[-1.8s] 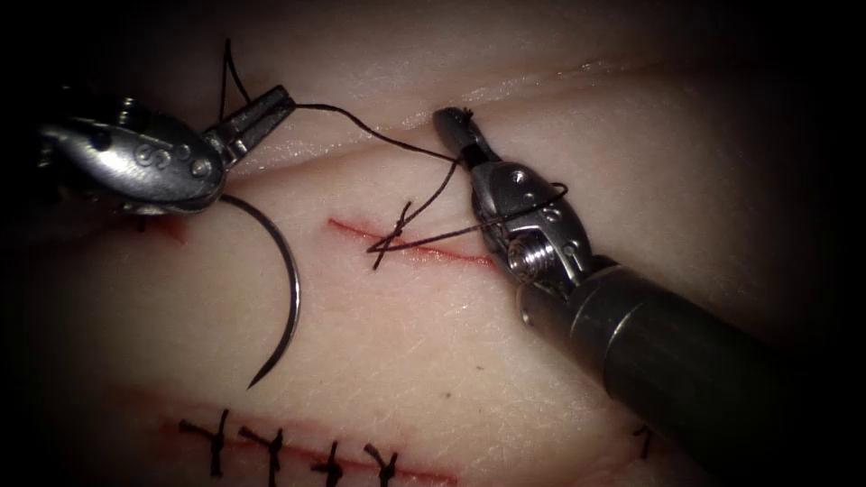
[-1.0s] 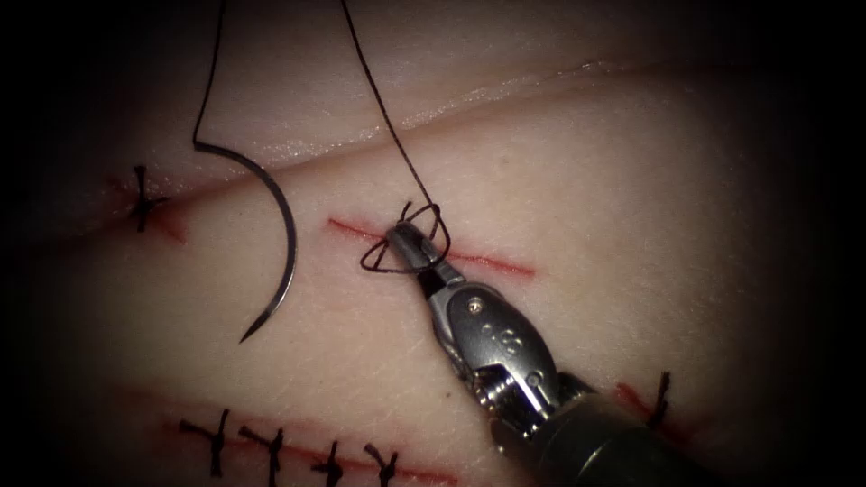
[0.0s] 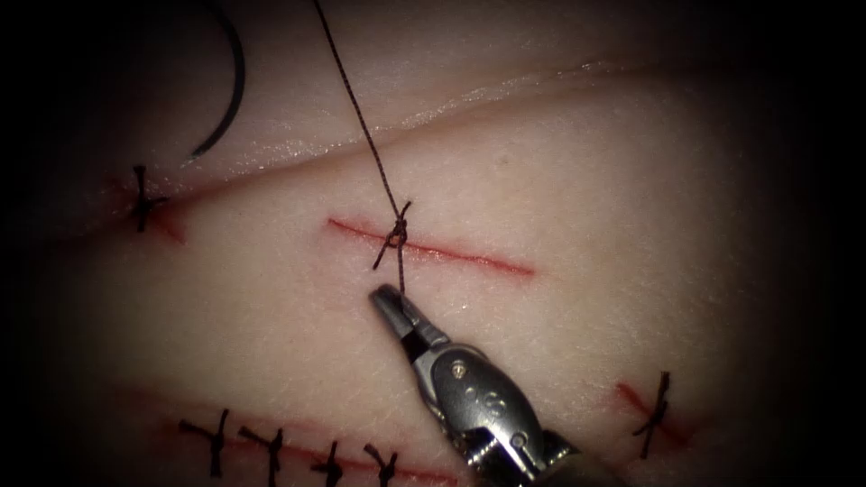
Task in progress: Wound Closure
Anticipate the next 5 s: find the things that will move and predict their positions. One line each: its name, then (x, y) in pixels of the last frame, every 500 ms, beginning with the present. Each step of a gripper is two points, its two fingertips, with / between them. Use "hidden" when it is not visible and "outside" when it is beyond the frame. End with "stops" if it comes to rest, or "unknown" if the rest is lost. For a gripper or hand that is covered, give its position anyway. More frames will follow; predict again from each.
curved suture needle: (230, 70) (221, 51) (225, 49) (226, 53) (226, 61) (200, 78) (176, 94) (149, 108) (127, 114) (111, 117) (108, 129)
black suture thread: (346, 84) (336, 101) (330, 106) (368, 111) (401, 117) (401, 119) (380, 110) (358, 110) (340, 111) (343, 113) (375, 108)
short black thread tail: (402, 295) (395, 317) (417, 325) (402, 329) (390, 333) stops
right gripper: (375, 294)/(390, 287) (371, 326)/(386, 319) (402, 344)/(418, 335) (376, 344)/(417, 308) (362, 327)/(422, 266) (381, 268)/(435, 206) (367, 244)/(420, 183) (341, 223)/(395, 163) (319, 201)/(373, 142) (309, 177)/(346, 135) (331, 165)/(345, 151)

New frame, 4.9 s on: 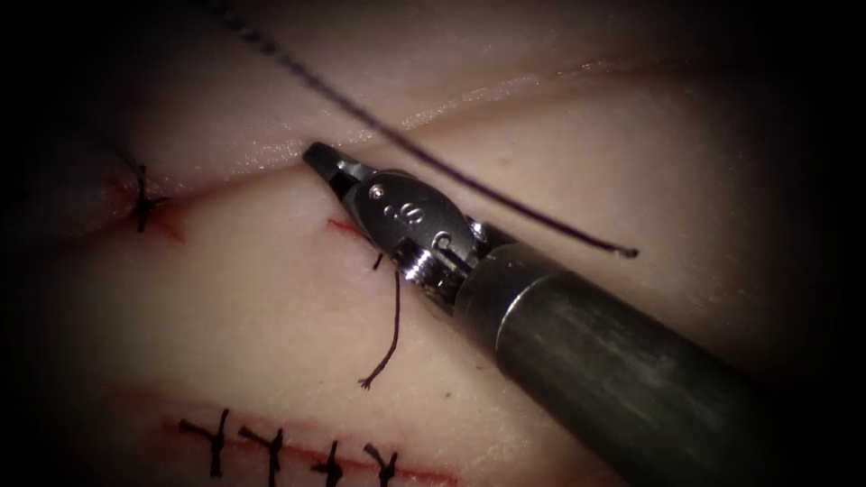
curved suture needle: (95, 129) (161, 130) (228, 131) (283, 128) (300, 132) stops
black suture thread: (365, 116) (412, 74) (459, 32) (521, 14) (599, 93) (542, 162) (481, 151) (493, 141) (498, 141) stops
left gripper: outside outside outside outside (660, 4)/(663, 12) (556, 2)/(559, 8) (354, 4)/(357, 12) (316, 60)/(316, 68) (283, 147)/(331, 260) (317, 250)/(363, 344) (363, 339)/(392, 385)
right gripper: (306, 156)/(317, 145) (431, 203)/(460, 175) (557, 251)/(604, 205) (608, 316)/(666, 259) (501, 372)/(557, 310) (412, 394)/(463, 328) (383, 398)/(434, 330) (381, 389)/(432, 318) (392, 407)/(442, 335) (411, 418)/(460, 344) (423, 425)/(472, 349)

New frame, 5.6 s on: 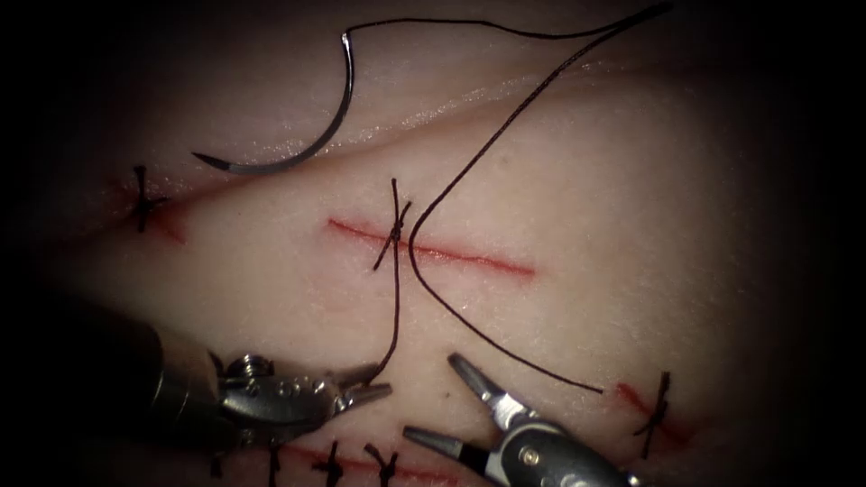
short black thread tail: (390, 333) (372, 324) (355, 314) (339, 311) (333, 311) (338, 311) (282, 299) (116, 271) (105, 269) stops
left gripper: (379, 368)/(391, 390) (355, 353)/(365, 371) (331, 338)/(338, 351) (322, 338)/(329, 351) (321, 343)/(328, 356) (321, 348)/(328, 361) (257, 340)/(263, 352) (96, 310)/(101, 322) (86, 287)/(108, 363) (44, 263)/(68, 341) (67, 234)/(76, 257)
right gripper: (405, 432)/(452, 356) (390, 384)/(424, 308) (376, 336)/(395, 260) (330, 318)/(339, 246) (303, 300)/(308, 230) (294, 276)/(296, 230) (309, 289)/(312, 261) (337, 369)/(344, 299) (354, 383)/(362, 312) (379, 391)/(391, 319) (411, 390)/(417, 364)

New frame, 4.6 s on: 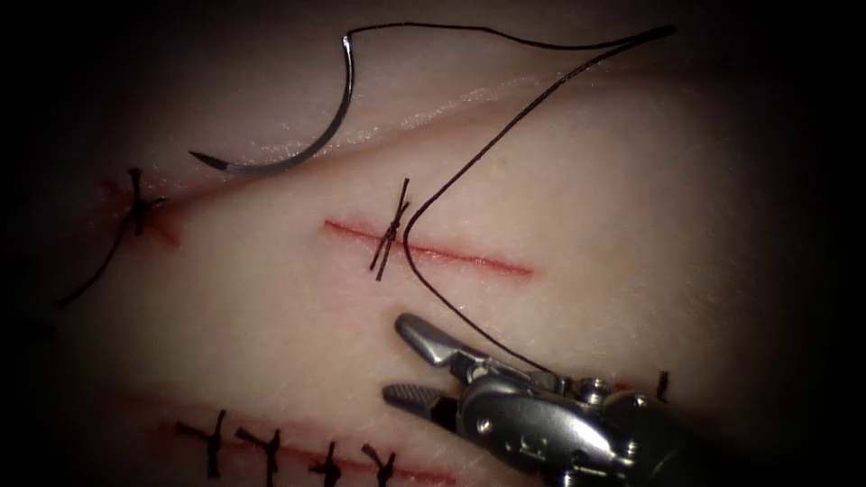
curved suture needle: (306, 130) (306, 130) (306, 130) (306, 130) (301, 131) (295, 132) (302, 128) (334, 131) (378, 154) (401, 165) (412, 170)
black suture thread: (501, 141) (501, 141) (501, 141) (501, 141) (499, 140) (497, 139) (515, 134) (564, 122) (616, 107) (633, 84) (631, 60)
left gripper: (34, 257)/(57, 331) (76, 229)/(81, 238) (210, 134)/(221, 164) (244, 129)/(253, 173) (245, 143)/(252, 178) (247, 157)/(251, 183) (260, 167)/(265, 190) (292, 179)/(303, 206) (329, 203)/(345, 230) (347, 213)/(364, 241) (345, 209)/(369, 251)
right gripper: (384, 392)/(398, 321) (418, 390)/(422, 375) (402, 427)/(422, 345) (375, 436)/(394, 354) (371, 441)/(391, 360) (368, 447)/(389, 365) (345, 408)/(375, 330) (337, 304)/(389, 238) (390, 203)/(471, 150) (395, 148)/(485, 104) (379, 128)/(463, 91)

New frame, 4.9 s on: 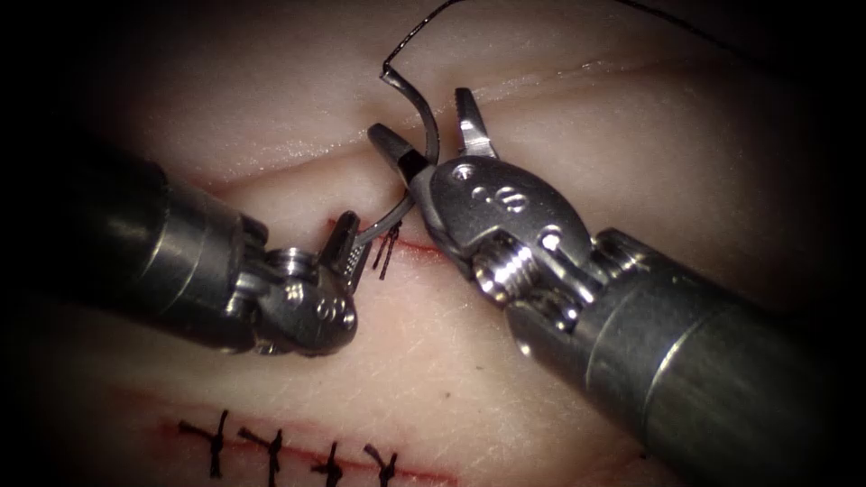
curved suture needle: (409, 168) (424, 181) (444, 196) (488, 214) (532, 232) (514, 209) (495, 190) (488, 196) (469, 238) (458, 268) (447, 284)
black suture thread: (629, 61) (637, 57) (652, 70) (700, 152) (748, 234) (749, 231) (740, 219) (737, 221) (683, 302) (659, 330) (640, 321)
left gripper: (350, 214)/(367, 243) (322, 192)/(379, 283) (313, 187)/(395, 317) (385, 248)/(431, 325) (457, 308)/(467, 333) (458, 301)/(462, 315) (448, 289)/(452, 302) (446, 287)/(450, 300) (432, 292)/(435, 306) (419, 292)/(423, 307) (416, 293)/(420, 308)
right gripper: (372, 129)/(461, 89) (408, 124)/(467, 98) (442, 127)/(475, 110) (466, 158)/(488, 131) (490, 190)/(501, 153) (467, 166)/(475, 130) (450, 146)/(458, 112) (441, 153)/(448, 121) (426, 202)/(430, 181) (418, 240)/(422, 221) (410, 258)/(414, 240)

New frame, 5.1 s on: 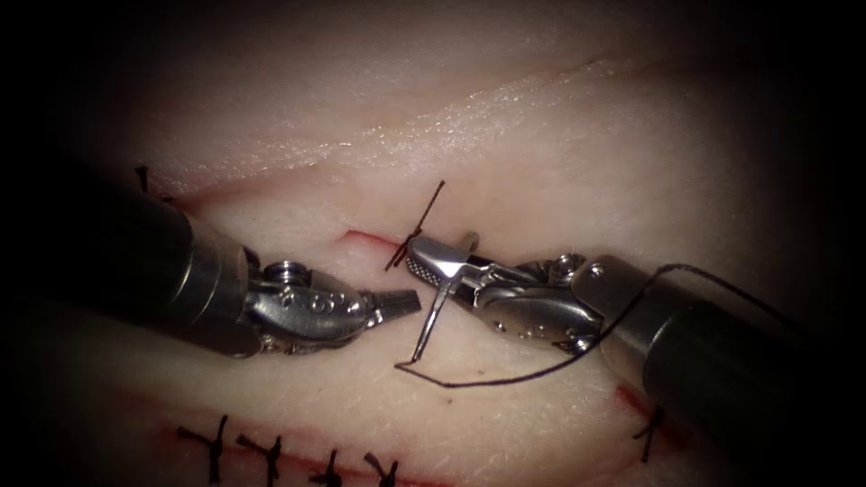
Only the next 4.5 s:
curved suture needle: (445, 287) (451, 292) (467, 296) (477, 278) (486, 262) (468, 287) (495, 260) (529, 187) (526, 176) (498, 170)
black suture thread: (636, 318) (649, 284) (670, 291) (655, 323) (663, 344) (656, 388) (683, 318) (737, 203) (758, 250) (737, 196)
right gripper: (409, 261)/(413, 243) (414, 275)/(418, 254) (429, 276)/(434, 257) (436, 250)/(443, 228) (441, 227)/(451, 203) (424, 249)/(429, 227) (448, 212)/(461, 184) (480, 152)/(497, 123) (491, 123)/(510, 93) (460, 129)/(474, 99)

